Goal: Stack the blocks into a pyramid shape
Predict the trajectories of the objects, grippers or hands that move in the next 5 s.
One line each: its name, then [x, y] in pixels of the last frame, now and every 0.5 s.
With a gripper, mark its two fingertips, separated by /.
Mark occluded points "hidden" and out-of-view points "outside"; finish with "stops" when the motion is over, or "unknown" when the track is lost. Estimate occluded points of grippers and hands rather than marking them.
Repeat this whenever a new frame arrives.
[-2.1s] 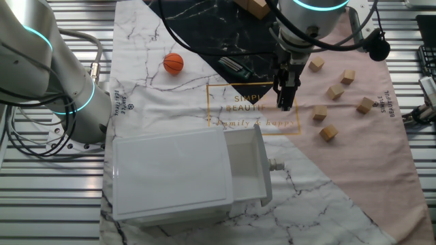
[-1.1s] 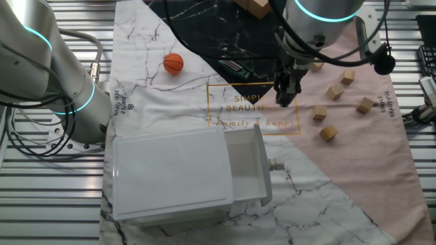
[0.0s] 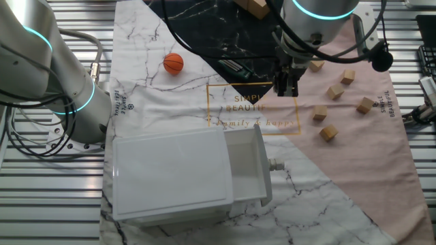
gripper: [277, 90]/[277, 90] [278, 90]/[278, 90] [278, 90]/[278, 90] [278, 91]/[278, 91] [277, 91]/[277, 91] [276, 94]/[276, 94] [298, 95]/[298, 95] [327, 97]/[327, 97] [350, 99]/[350, 99] [355, 104]/[355, 104] [363, 102]/[363, 102]

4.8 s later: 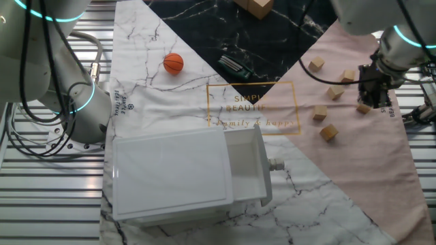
gripper: [361, 103]/[361, 103] [364, 100]/[364, 100] [364, 100]/[364, 100] [365, 100]/[365, 100] [365, 100]/[365, 100] [364, 100]/[364, 100] [365, 99]/[365, 99] [370, 99]/[370, 99] stops

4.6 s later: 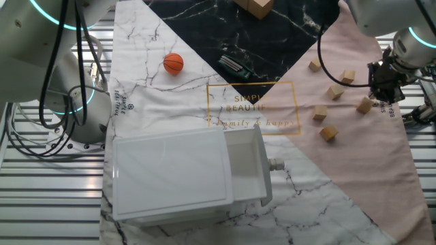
gripper: [372, 98]/[372, 98] [372, 98]/[372, 98] [371, 97]/[371, 97] [371, 97]/[371, 97] [371, 97]/[371, 97] [371, 97]/[371, 97] [367, 96]/[372, 100] [363, 98]/[369, 101] [364, 98]/[370, 101] [360, 95]/[375, 104] [359, 96]/[375, 105]

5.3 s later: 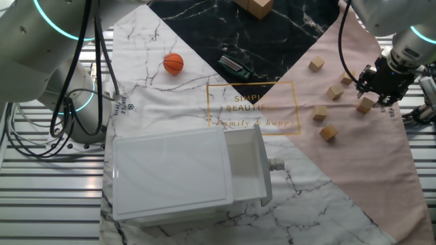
gripper: [361, 99]/[373, 106] [361, 100]/[373, 107] [361, 102]/[373, 110] [360, 103]/[373, 110] [360, 103]/[372, 111] [359, 103]/[371, 111] [358, 103]/[370, 111] [360, 105]/[368, 110] [360, 105]/[367, 110] [360, 103]/[367, 108] [357, 102]/[363, 109]

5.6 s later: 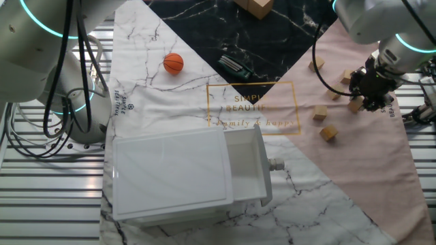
small wooden cube: [356, 104] [351, 106] [348, 107] stops
gripper: [353, 102]/[359, 109] [346, 105]/[352, 112] [346, 106]/[351, 113] [346, 106]/[350, 113] [347, 106]/[349, 114] [344, 104]/[347, 112] [343, 104]/[349, 111] [340, 105]/[349, 109] stops

